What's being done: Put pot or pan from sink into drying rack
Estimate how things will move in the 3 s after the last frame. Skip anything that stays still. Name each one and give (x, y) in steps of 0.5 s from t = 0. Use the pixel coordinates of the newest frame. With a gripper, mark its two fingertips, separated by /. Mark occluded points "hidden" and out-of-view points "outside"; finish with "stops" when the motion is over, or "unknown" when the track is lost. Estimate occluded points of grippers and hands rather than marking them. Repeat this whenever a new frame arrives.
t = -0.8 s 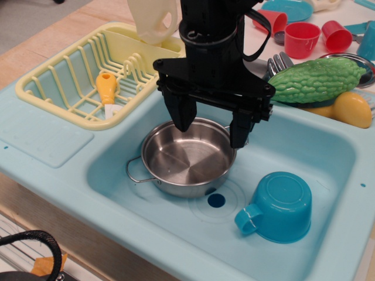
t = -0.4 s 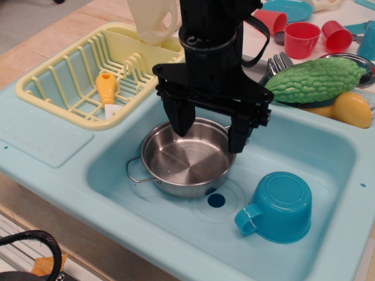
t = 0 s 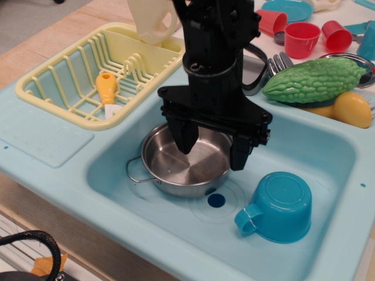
silver metal pot: (189, 158) (188, 158) (187, 156) (178, 146) (163, 128) (150, 90) (118, 66)
black robot gripper: (186, 153)/(237, 170) (190, 174)/(229, 188) (210, 181)/(227, 193) (208, 160)/(221, 170) (200, 145)/(214, 154) (188, 106)/(201, 116) (149, 79)/(162, 88)

